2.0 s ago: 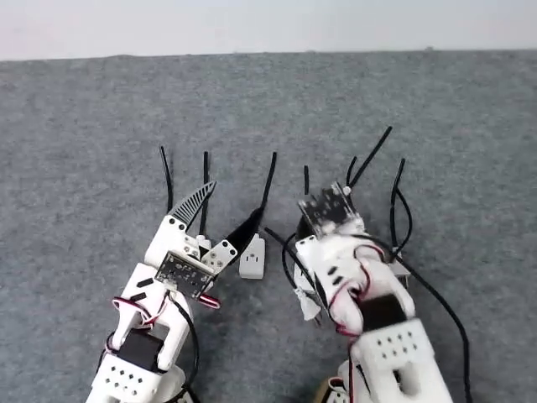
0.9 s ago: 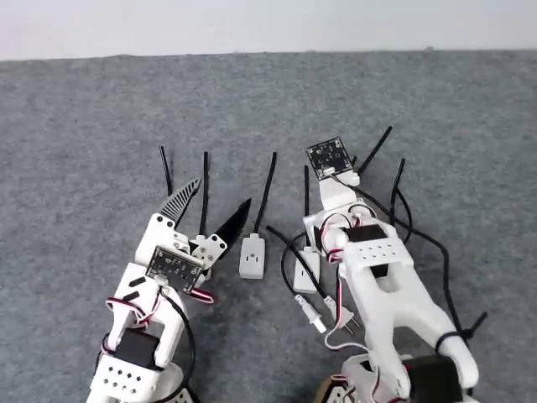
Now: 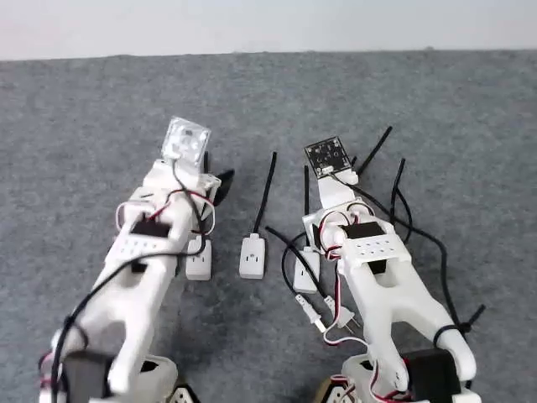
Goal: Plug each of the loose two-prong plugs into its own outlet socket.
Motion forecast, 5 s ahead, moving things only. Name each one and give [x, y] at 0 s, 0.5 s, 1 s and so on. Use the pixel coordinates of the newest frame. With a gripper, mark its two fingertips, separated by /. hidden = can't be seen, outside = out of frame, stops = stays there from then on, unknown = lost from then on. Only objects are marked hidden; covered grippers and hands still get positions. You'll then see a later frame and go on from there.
left gripper: [180, 163]/[234, 170] [186, 165]/[239, 175] [186, 165]/[239, 175] [186, 165]/[239, 175] [193, 167]/[246, 180] [202, 168]/[255, 184] stops
right gripper: [320, 222]/[347, 212] [355, 200]/[383, 196] [350, 201]/[379, 197] [346, 202]/[374, 198] [338, 202]/[366, 198] [334, 195]/[361, 198] [332, 195]/[359, 200] [325, 180]/[352, 186] [320, 190]/[347, 196] [322, 194]/[342, 199] [331, 195]/[344, 198]

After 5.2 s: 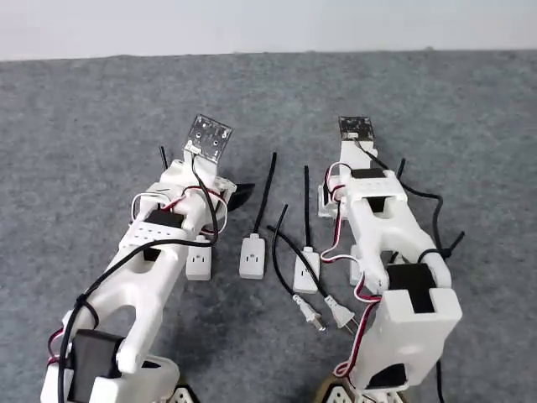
white two-prong plug with black cord: hidden hidden hidden [293, 153] [277, 168] [261, 189] [263, 196] [268, 203] [272, 210] stops
left gripper: [202, 168]/[255, 184] [203, 168]/[255, 185] [214, 174]/[265, 199] [223, 181]/[274, 213] [228, 189]/[277, 229] [236, 196]/[282, 240] [237, 200]/[282, 240] [224, 194]/[272, 227] [211, 188]/[262, 213] [203, 188]/[256, 209] [196, 187]/[251, 204]
right gripper: [335, 195]/[345, 197] [357, 189]/[368, 192] [321, 183]/[332, 182] [289, 182]/[300, 178] [275, 200]/[289, 193] [269, 208]/[284, 198] [266, 212]/[281, 201] [263, 213]/[277, 204] [259, 214]/[274, 207] stops

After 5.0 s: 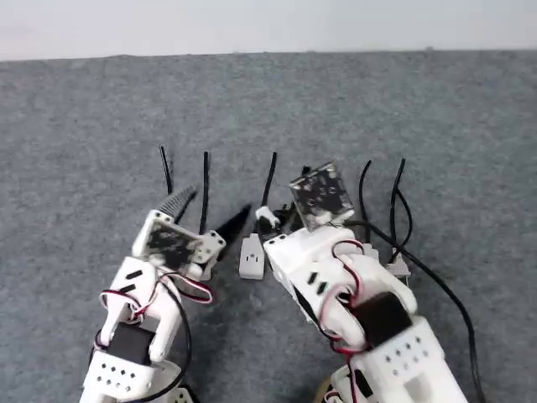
white two-prong plug with black cord: [272, 212] [271, 216] [265, 230] [243, 250] [234, 250] [234, 255] [238, 245] [230, 252] [230, 258] [229, 265] [230, 265]
white outlet socket with black cord: [255, 238] [255, 238] [255, 238] [255, 238] [255, 238] [255, 238] [255, 238] [256, 243] [255, 249] stops
left gripper: [196, 187]/[251, 204] [196, 175]/[249, 198] [117, 154]/[178, 156] [114, 153]/[175, 155] [113, 153]/[174, 154] [113, 153]/[174, 154] [112, 153]/[173, 154] [107, 154]/[168, 152] [105, 152]/[164, 149] [106, 151]/[167, 149] [109, 151]/[170, 149]
right gripper: [260, 217]/[274, 210] [258, 220]/[273, 212] [256, 239]/[268, 230] [248, 259]/[256, 250] [240, 257]/[249, 249] [241, 262]/[249, 253] [248, 254]/[255, 244] [240, 258]/[247, 249] [238, 263]/[245, 254] [236, 270]/[242, 261] [238, 271]/[245, 262]

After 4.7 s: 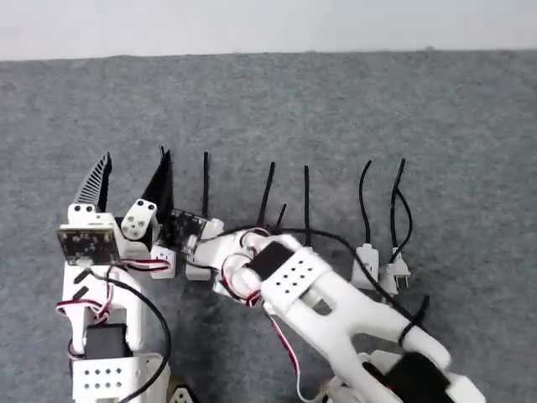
white two-prong plug with black cord: [228, 269] [232, 262] [235, 254] [234, 247] [237, 257] [239, 259] [240, 259] [246, 243] [256, 186] [253, 165] [235, 166]
left gripper: [108, 151]/[169, 149] [109, 150]/[170, 149] [109, 149]/[170, 149] [109, 149]/[170, 149] [109, 149]/[170, 149] [115, 154]/[175, 152] [143, 156]/[202, 163] [143, 155]/[201, 163] [159, 159]/[216, 170] [206, 186]/[259, 208] [225, 196]/[271, 226]
right gripper: [234, 275]/[241, 266] [240, 268]/[247, 259] [247, 260]/[253, 251] [244, 254]/[251, 245] [248, 264]/[255, 254] [251, 266]/[258, 257] [252, 266]/[258, 257] [253, 252]/[260, 243] [265, 196]/[274, 187] [263, 178]/[275, 168] [245, 179]/[257, 169]

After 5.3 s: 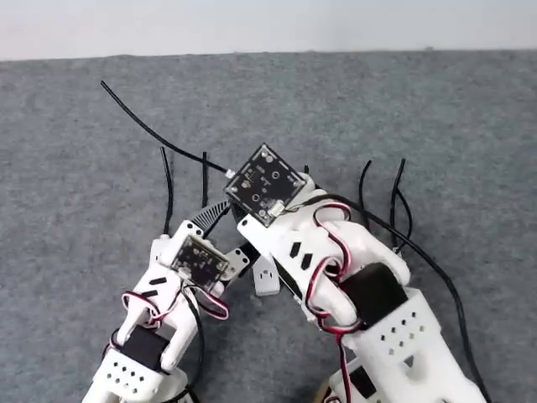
white two-prong plug with black cord: [222, 170] [228, 174] [226, 186] [222, 196] [222, 198] [222, 209] [232, 219] [236, 222] [238, 222] stops
left gripper: [232, 200]/[273, 234] [227, 207]/[265, 236] [235, 216]/[268, 253] [235, 222]/[244, 235] [235, 223]/[243, 236] [225, 216]/[234, 226] [219, 208]/[226, 212] [220, 208]/[226, 211] [223, 211]/[229, 214] [226, 213]/[232, 217] [223, 210]/[229, 214]
right gripper: [232, 182]/[243, 172] [237, 187]/[249, 176] [235, 200]/[247, 190] [230, 208]/[241, 197] [229, 211]/[241, 199] [224, 216]/[236, 203] [223, 218]/[234, 205] [224, 218]/[236, 205] [226, 217]/[238, 204] [228, 216]/[240, 203] [224, 219]/[236, 206]

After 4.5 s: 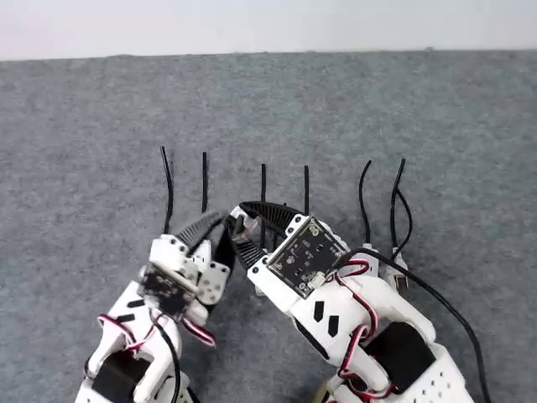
white two-prong plug with black cord: [241, 222] [239, 225] [237, 228] [238, 228] [240, 228] [241, 228] [245, 223] [255, 213] [242, 224] [235, 231] [235, 230]
left gripper: [226, 213]/[232, 217] [223, 210]/[229, 214] [221, 205]/[226, 210] [216, 201]/[222, 204] [212, 199]/[218, 202] [199, 193]/[205, 195] [208, 197]/[213, 200] [232, 208]/[237, 212] [225, 203]/[230, 207] [219, 201]/[224, 205] [217, 201]/[222, 205]
right gripper: [228, 216]/[240, 203] [224, 219]/[236, 206] [221, 222]/[232, 209] [221, 222]/[233, 209] [223, 222]/[235, 209] [224, 222]/[236, 209] [228, 218]/[240, 205] [238, 207]/[251, 195] [226, 219]/[238, 206] [218, 226]/[230, 213] [218, 225]/[230, 212]

